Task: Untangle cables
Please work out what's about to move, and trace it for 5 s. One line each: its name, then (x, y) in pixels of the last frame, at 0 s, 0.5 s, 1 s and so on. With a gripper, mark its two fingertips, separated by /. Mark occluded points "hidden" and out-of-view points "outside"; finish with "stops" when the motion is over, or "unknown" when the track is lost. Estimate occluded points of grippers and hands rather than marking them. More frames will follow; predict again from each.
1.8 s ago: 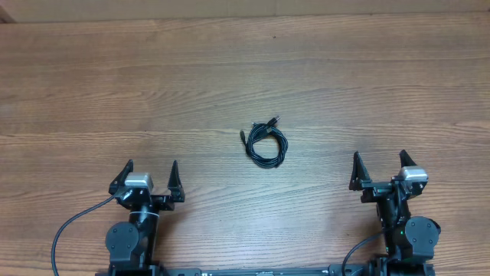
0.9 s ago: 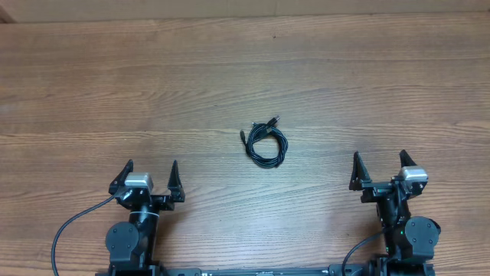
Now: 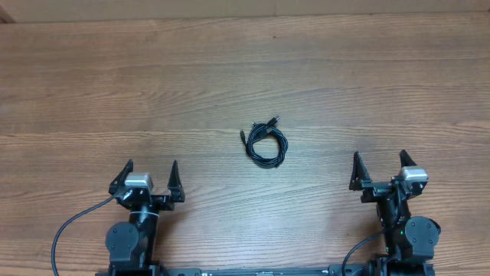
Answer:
robot's left gripper: (135, 161)/(175, 162) (134, 161)/(175, 162) (131, 162)/(171, 162) (142, 162)/(181, 165) (156, 168)/(192, 174) (172, 163)/(204, 169) (176, 164)/(207, 170) stops
robot's right gripper: (359, 154)/(400, 152) (359, 154)/(400, 152) (359, 154)/(400, 152) (359, 154)/(400, 152) (359, 154)/(400, 152) (359, 154)/(400, 152) (359, 154)/(400, 152) (370, 147)/(416, 146) (347, 158)/(383, 153) (328, 185)/(357, 182) (324, 153)/(346, 156)

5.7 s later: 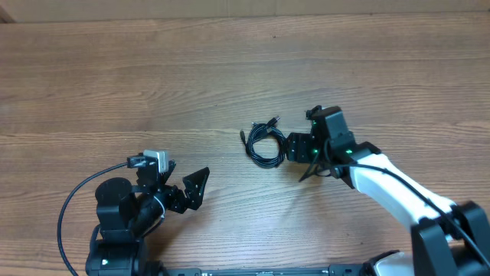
coiled black cable bundle: (266, 143) (266, 143) (261, 149) (254, 156) (251, 156) (247, 156) (244, 156) (241, 159) (240, 162) (231, 156) (224, 151)
robot's left gripper: (176, 164)/(207, 170) (176, 164)/(207, 170) (176, 164)/(207, 170) (176, 164)/(207, 170) (176, 164)/(207, 170) (177, 163)/(206, 167) (183, 165)/(207, 162) (209, 161)/(225, 166) (223, 160)/(223, 160) (213, 156)/(213, 156) (209, 161)/(209, 161)
robot's right gripper: (285, 145)/(307, 147) (277, 148)/(296, 147) (274, 151)/(285, 150) (271, 157)/(272, 157) (252, 151)/(253, 151) (258, 153)/(258, 153) (259, 147)/(259, 146) (253, 151)/(254, 151) (256, 155)/(256, 155) (251, 159)/(263, 152) (247, 156)/(261, 161)

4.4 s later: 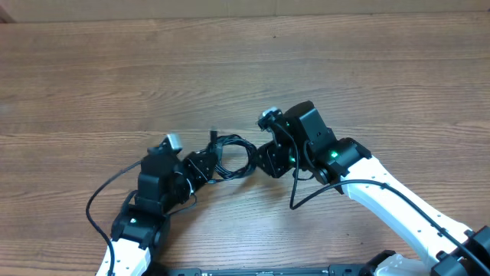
coiled black cable bundle: (232, 156) (224, 152) (224, 147) (220, 141) (219, 136) (227, 134) (235, 142) (243, 156) (250, 169) (247, 176) (245, 178)
robot's left gripper: (216, 156)/(216, 156) (208, 160)/(208, 160) (211, 154)/(211, 154) (206, 151)/(206, 150) (211, 152)/(211, 151) (220, 146)/(221, 146) (230, 154)/(230, 154) (227, 157)/(237, 153) (224, 152)/(239, 158) (229, 170)/(232, 171) (229, 166)/(230, 166)
robot's right gripper: (253, 157)/(260, 152) (247, 156)/(262, 160) (238, 164)/(250, 171) (227, 154)/(239, 161) (223, 146)/(235, 153) (228, 145)/(230, 146) (241, 153)/(241, 153) (253, 160)/(253, 160) (255, 184)/(255, 184) (250, 191)/(250, 191) (249, 185)/(249, 185)

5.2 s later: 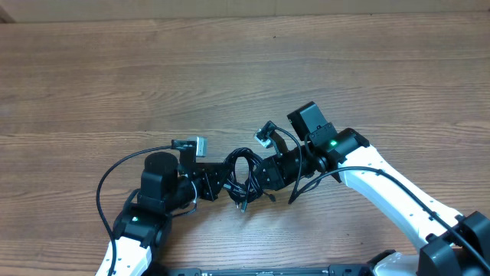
coiled black cable bundle: (244, 177) (242, 181) (240, 180) (228, 177) (219, 174) (216, 171) (217, 170) (223, 168) (234, 165) (246, 162) (249, 164)
robot's left gripper: (229, 167)/(230, 167) (227, 166)/(234, 169) (230, 168)/(231, 168) (215, 166)/(216, 166) (205, 174)/(206, 173) (204, 173)/(205, 173) (208, 171)/(209, 171) (210, 172)/(211, 171) (215, 169)/(216, 169) (235, 172)/(235, 172) (236, 173)/(236, 173)
robot's right gripper: (249, 185)/(249, 185) (246, 190)/(246, 190) (245, 191)/(247, 189) (242, 183)/(258, 169) (241, 162)/(259, 147) (235, 167)/(245, 155) (233, 175)/(241, 161) (240, 166)/(240, 166) (250, 149)/(250, 149) (268, 132)/(269, 132) (270, 129)/(277, 127)

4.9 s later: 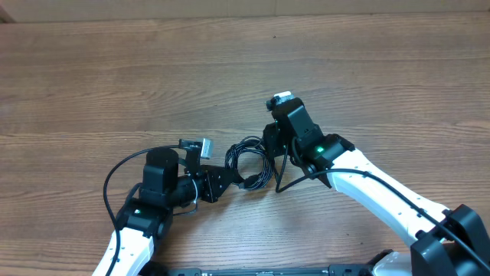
coiled black cable bundle: (250, 164) (247, 163) (237, 157) (224, 148) (222, 147) (223, 145) (227, 143) (230, 142) (234, 147) (244, 158) (242, 159)
robot's left gripper: (236, 173)/(236, 173) (233, 172)/(233, 172) (224, 167)/(224, 167) (215, 162)/(215, 162) (214, 162)/(215, 162) (216, 160)/(216, 160) (218, 161)/(218, 161) (224, 160)/(224, 160) (226, 161)/(226, 161) (237, 170)/(237, 170) (238, 163)/(238, 163)
robot's right gripper: (270, 130)/(272, 130) (265, 132)/(292, 127) (268, 135)/(301, 135) (257, 163)/(257, 163) (243, 168)/(243, 168) (240, 168)/(240, 168) (237, 169)/(237, 169) (233, 167)/(233, 167) (232, 168)/(232, 168) (245, 156)/(245, 156) (249, 152)/(251, 152)

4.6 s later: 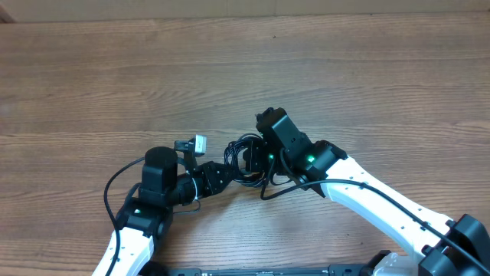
coiled black cable bundle: (247, 160) (240, 159) (233, 157) (226, 150) (222, 142) (224, 142) (228, 144) (232, 145) (231, 146) (226, 146) (221, 146)
robot's left gripper: (237, 171)/(237, 171) (236, 163)/(236, 163) (219, 173)/(219, 173) (219, 163)/(219, 163) (210, 156)/(210, 155) (213, 157)/(213, 157) (216, 159)/(216, 159) (221, 162)/(221, 162) (216, 160)/(216, 159) (209, 158)/(209, 158) (206, 157)/(206, 157)
robot's right gripper: (248, 155)/(248, 155) (249, 150)/(252, 150) (247, 148)/(267, 147) (253, 161)/(277, 167) (233, 164)/(248, 166) (217, 174)/(230, 172) (221, 162)/(231, 161) (237, 156)/(237, 156) (266, 141)/(266, 141) (261, 145)/(271, 145) (255, 159)/(269, 158)

